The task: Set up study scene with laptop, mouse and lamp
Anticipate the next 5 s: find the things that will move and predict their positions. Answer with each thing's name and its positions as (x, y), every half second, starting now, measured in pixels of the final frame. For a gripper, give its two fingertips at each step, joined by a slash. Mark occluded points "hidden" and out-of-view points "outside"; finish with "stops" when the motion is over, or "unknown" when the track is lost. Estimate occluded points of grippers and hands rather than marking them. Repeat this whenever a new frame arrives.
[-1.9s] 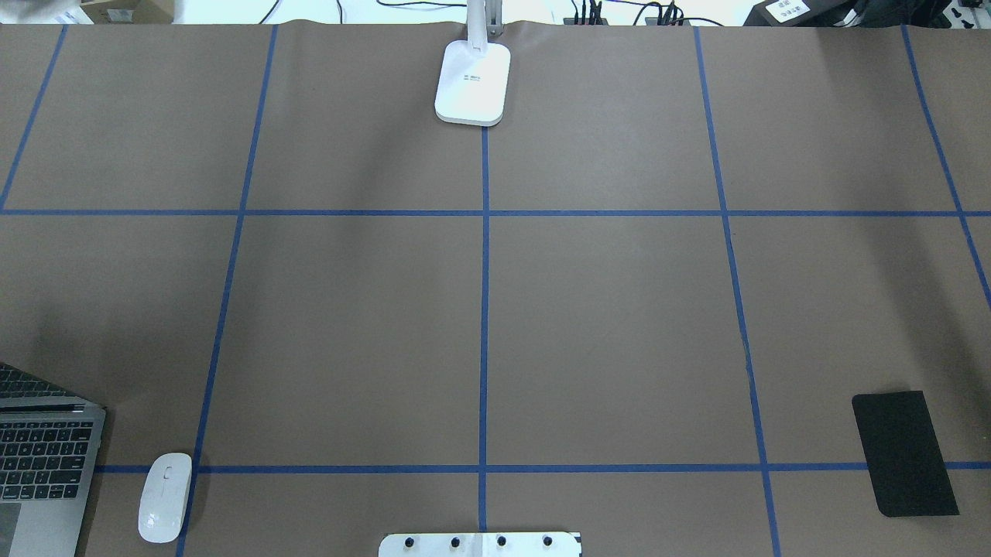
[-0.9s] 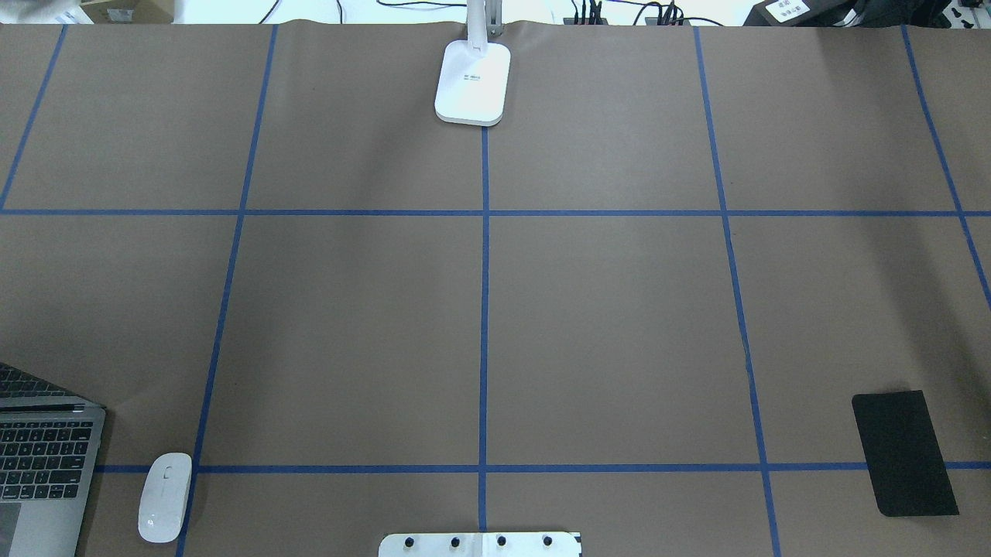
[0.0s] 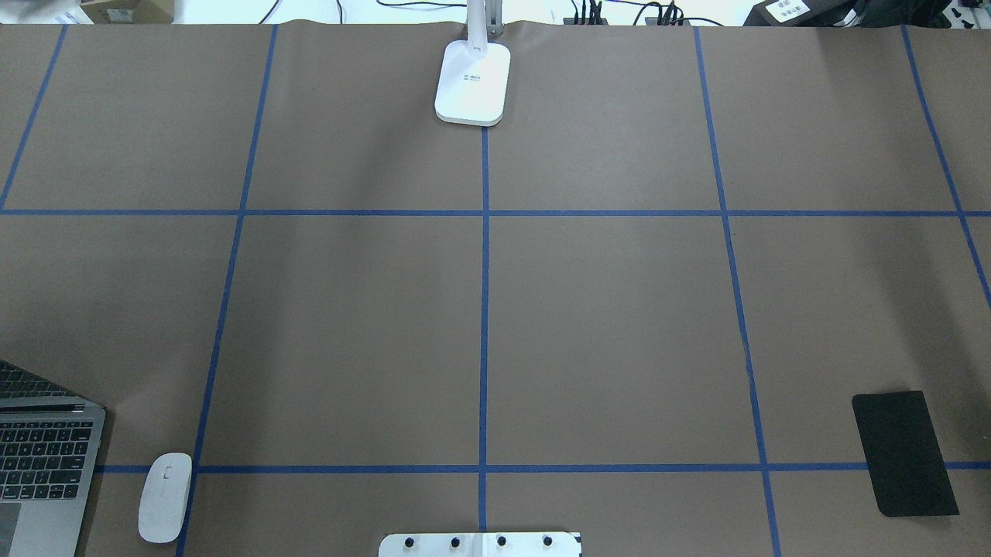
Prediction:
grey open laptop: (6, 461) (6, 461) (6, 461) (6, 461) (13, 455) (36, 428) (104, 325) (174, 245) (256, 194) (337, 160) (384, 154)
robot's left gripper: outside outside outside outside outside outside (19, 228)/(21, 224) (104, 135)/(106, 131) (219, 104)/(221, 100) (319, 73)/(320, 69) (375, 75)/(376, 71)

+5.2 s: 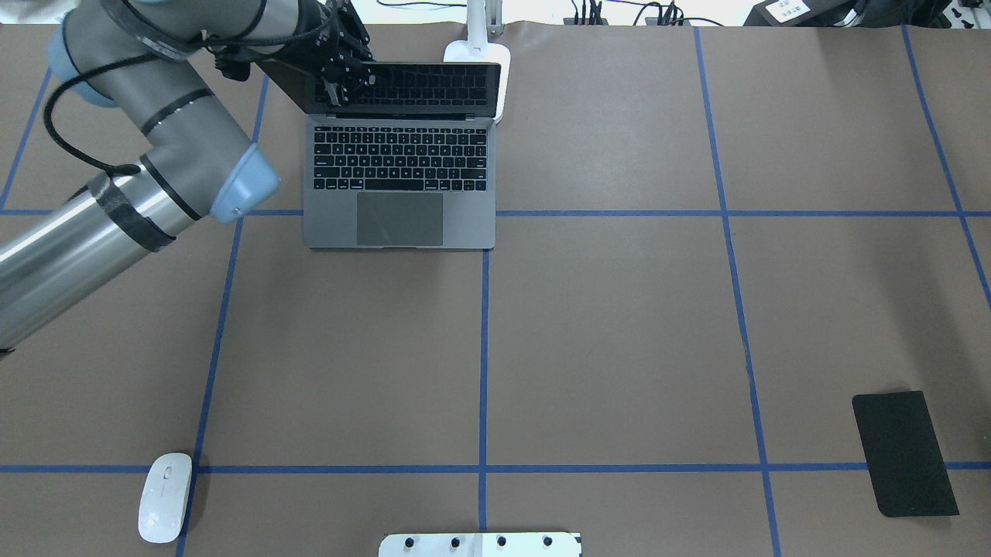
robot's left gripper: (383, 79)/(383, 75) (405, 89)/(405, 85) (406, 105)/(406, 100) (360, 130)/(369, 74) (252, 121)/(272, 56) (144, 118)/(191, 77) (47, 148)/(108, 141) (15, 172)/(73, 181) outside/(47, 205) outside/(35, 212) outside/(33, 211)
robot's right gripper: outside outside outside outside outside outside outside (965, 344)/outside (945, 404)/outside (920, 418)/(967, 429) (901, 420)/(946, 429)

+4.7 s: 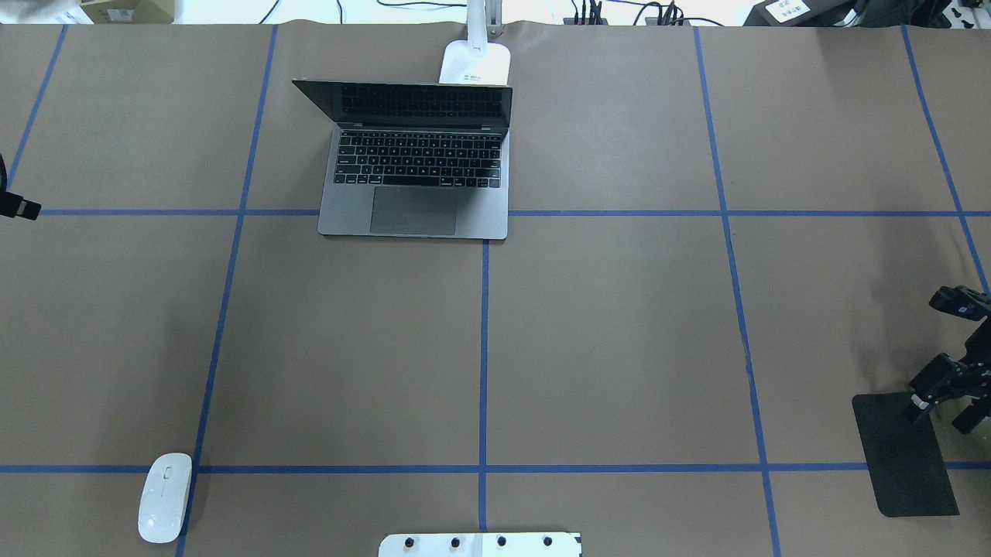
black mouse pad: (904, 453) (901, 457) (898, 460) (895, 459) (861, 389) (821, 299) (765, 239) (702, 213) (648, 205) (615, 203) (595, 233)
robot's left gripper: outside/(34, 213) outside/(29, 209) outside/(26, 206) outside/(19, 205) outside/(0, 197) outside outside outside outside outside outside
robot's right gripper: (910, 419)/(956, 429) (897, 422)/(940, 431) (907, 432)/(919, 435) (910, 431)/(911, 431) (897, 383)/(897, 383) (853, 274)/(854, 274) (787, 207)/(788, 207) (721, 188)/(722, 188) (667, 178)/(668, 178) (625, 173)/(626, 174) (607, 175)/(631, 177)

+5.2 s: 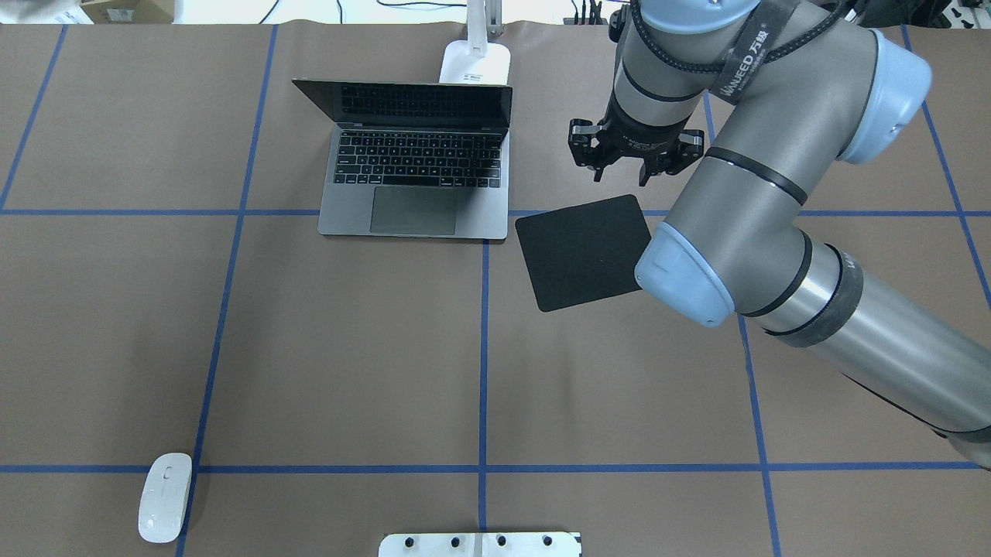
white computer mouse: (164, 497) (164, 497) (164, 497) (164, 497) (164, 497) (164, 497) (164, 497) (164, 497) (165, 497) (187, 478) (250, 422)
robot's left gripper: outside outside outside (19, 271)/(77, 260) (63, 360)/(128, 347) (109, 414)/(174, 406) (125, 465)/(190, 464) (123, 495)/(189, 497) (144, 500)/(187, 502) (157, 495)/(200, 496) (232, 426)/(271, 426)
robot's right gripper: (601, 174)/(639, 178) (607, 183)/(676, 187) (686, 235)/(752, 233) (782, 262)/(847, 251) (888, 262)/(954, 244) (928, 258)/outside (932, 257)/outside (932, 257)/outside (933, 257)/outside (936, 253)/outside (948, 256)/outside

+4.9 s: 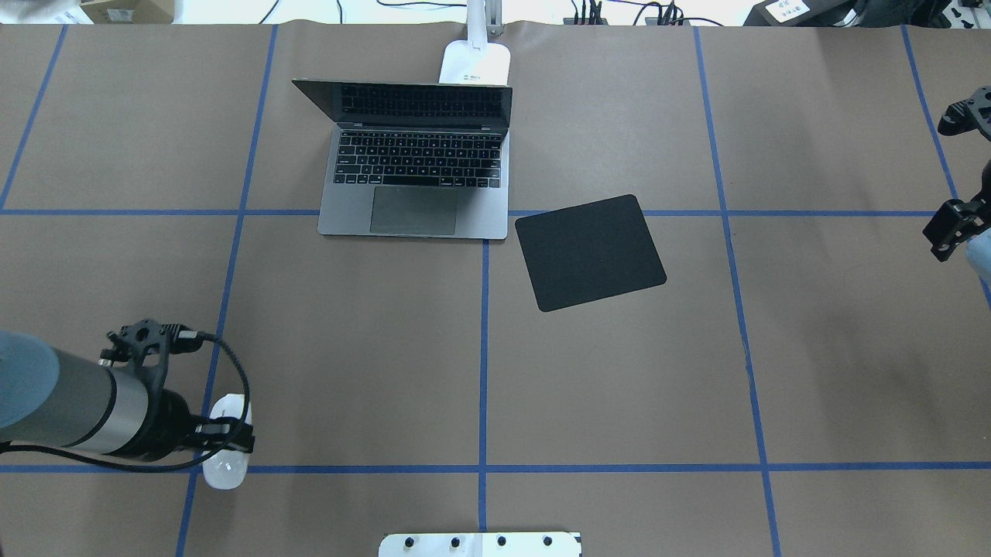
white computer mouse: (228, 441) (324, 361) (413, 293) (495, 263) (556, 255) (557, 252) (549, 250) stops
robot's left gripper: (211, 444)/(251, 444) (305, 365)/(343, 363) (393, 299)/(434, 296) (472, 263)/(513, 259) (535, 266)/(574, 263) (539, 264)/(576, 261) (530, 257)/(573, 254) (513, 258)/(573, 257) (399, 256)/(466, 262) (222, 213)/(289, 228) (32, 186)/(102, 204)
robot's right gripper: (942, 255)/outside (982, 252)/outside outside outside outside (988, 227)/outside outside outside outside outside outside

